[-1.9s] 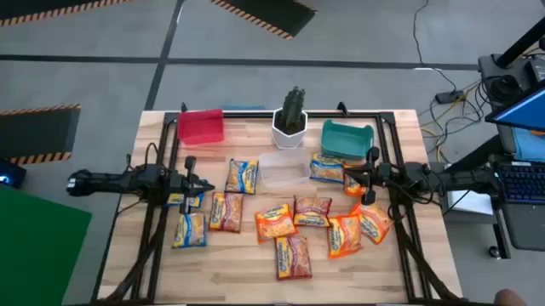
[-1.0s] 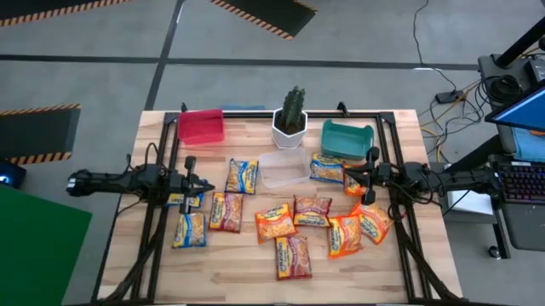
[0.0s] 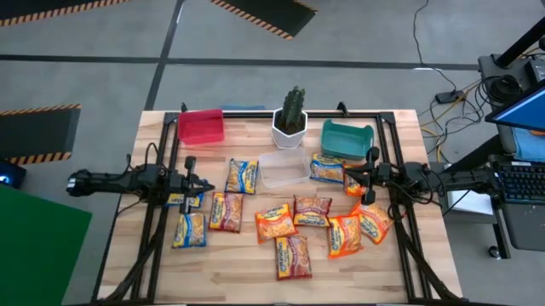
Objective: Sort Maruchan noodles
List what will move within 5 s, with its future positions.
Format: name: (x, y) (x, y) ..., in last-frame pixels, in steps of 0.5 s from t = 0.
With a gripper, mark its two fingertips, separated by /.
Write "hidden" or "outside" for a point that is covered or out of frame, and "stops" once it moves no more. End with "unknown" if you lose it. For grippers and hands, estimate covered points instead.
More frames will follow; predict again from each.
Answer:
robot's left gripper: (215, 188)/(215, 188) (215, 188)/(215, 188) (215, 188)/(215, 188) (212, 184)/(212, 184) (208, 195)/(208, 195) (206, 195)/(206, 195) (217, 192)/(217, 192) (253, 203)/(253, 203) (257, 211)/(257, 211) (252, 220)/(252, 220) (254, 220)/(254, 220)
robot's right gripper: (341, 173)/(341, 172) (341, 173)/(341, 172) (341, 173)/(341, 172) (341, 173)/(341, 172) (339, 180)/(339, 180) (337, 181)/(337, 180) (333, 176)/(333, 176) (323, 186)/(323, 186) (316, 205)/(316, 205) (319, 206)/(319, 205) (324, 204)/(324, 203)

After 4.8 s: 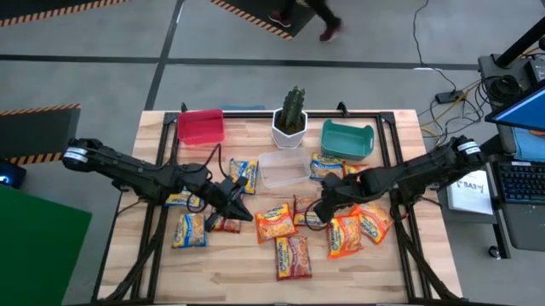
orange noodle packet: (357, 179) (357, 179) (357, 179) (357, 179) (357, 179) (357, 179) (358, 180) (359, 182) (360, 182) (342, 176) (323, 170)
robot's left gripper: (253, 220)/(253, 220) (263, 225)/(263, 225) (278, 227)/(278, 227) (275, 216)/(275, 216) (268, 197)/(268, 197) (266, 175)/(266, 175) (268, 171)/(268, 171) (268, 171)/(268, 171) (268, 171)/(268, 171) (254, 171)/(254, 171) (228, 172)/(228, 172)
robot's right gripper: (324, 204)/(325, 203) (323, 204)/(324, 203) (322, 209)/(326, 205) (326, 212)/(339, 203) (319, 207)/(333, 198) (337, 193)/(354, 187) (346, 186)/(361, 179) (346, 185)/(357, 179) (350, 182)/(351, 182) (343, 182)/(343, 181) (315, 181)/(315, 181)

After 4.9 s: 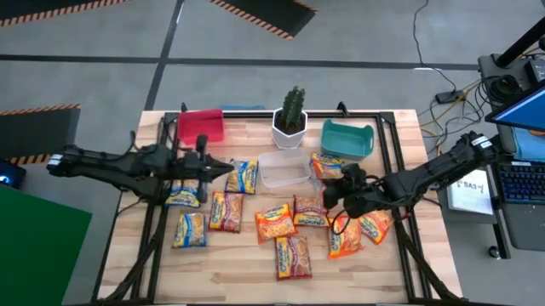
orange noodle packet: (328, 171) (301, 169) (275, 167) (264, 164) (265, 160) (268, 161) (270, 162) (271, 163) (272, 165) (272, 167) (270, 170)
robot's left gripper: (233, 169)/(233, 169) (215, 171)/(215, 171) (205, 167)/(205, 167) (205, 167)/(205, 167) (211, 166)/(211, 166) (215, 161)/(215, 161) (215, 160)/(215, 160) (215, 160)/(215, 160) (217, 161)/(217, 161) (223, 164)/(223, 164) (224, 160)/(224, 161)
robot's right gripper: (322, 180)/(322, 180) (290, 180)/(290, 180) (269, 171)/(269, 170) (268, 159)/(268, 159) (270, 158)/(270, 157) (274, 159)/(274, 159) (268, 164)/(268, 164) (266, 167)/(268, 166) (269, 166)/(275, 164) (276, 164)/(276, 164) (272, 167)/(272, 166)

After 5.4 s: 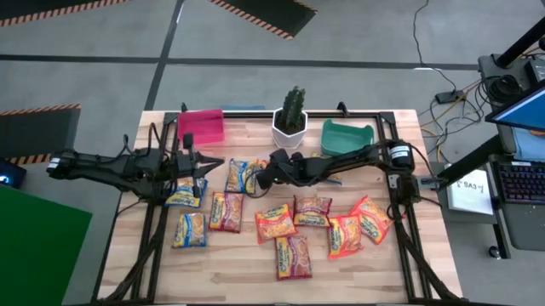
robot's left gripper: (225, 161)/(225, 161) (224, 160)/(224, 160) (224, 160)/(224, 160) (224, 160)/(224, 160) (224, 160)/(224, 160) (224, 161)/(224, 161) (225, 161)/(225, 161) (228, 163)/(228, 163) (229, 164)/(229, 164) (229, 180)/(229, 180) (225, 188)/(225, 189)
robot's right gripper: (271, 165)/(271, 165) (270, 170)/(270, 170) (271, 173)/(272, 173) (269, 171)/(270, 170) (267, 172)/(267, 172) (278, 179)/(278, 179) (289, 190)/(289, 190) (293, 192)/(294, 192) (294, 193)/(294, 193) (299, 194)/(300, 194) (306, 191)/(306, 191)

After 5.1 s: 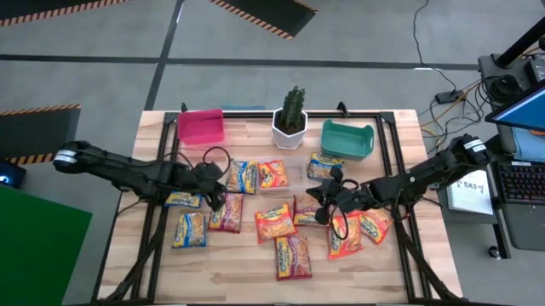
blue noodle packet: (242, 176) (242, 176) (242, 176) (241, 176) (239, 173) (224, 150) (202, 118) (191, 121) (192, 124) stops
robot's left gripper: (227, 188)/(228, 189) (229, 169)/(237, 176) (228, 165)/(238, 171) (232, 168)/(241, 173) (235, 169)/(236, 170) (224, 148)/(224, 148) (193, 103)/(193, 103) (183, 111)/(183, 111) (187, 122)/(187, 122) (185, 119)/(187, 120) (181, 118)/(186, 123)

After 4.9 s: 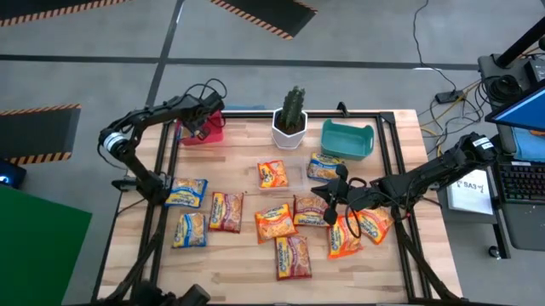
brown noodle packet: (312, 212) (312, 212) (312, 212) (312, 212) (316, 208) (318, 207) (317, 207) (310, 207) (312, 205) (328, 172) (344, 139)
robot's left gripper: (182, 118)/(186, 122) (207, 128)/(212, 133) (242, 183)/(242, 190) (245, 196)/(245, 204) (246, 196)/(245, 204) (246, 196)/(246, 204) (247, 194)/(246, 202) (248, 194)/(248, 202) (249, 191)/(249, 200) (248, 181)/(249, 189) (242, 174)/(243, 183)
robot's right gripper: (311, 190)/(311, 190) (312, 190)/(312, 190) (318, 202)/(318, 202) (318, 213)/(320, 212) (321, 215)/(331, 209) (328, 208)/(339, 204) (320, 211)/(332, 206) (313, 209)/(320, 205) (315, 205)/(315, 205) (309, 194)/(309, 194) (347, 139)/(348, 139)

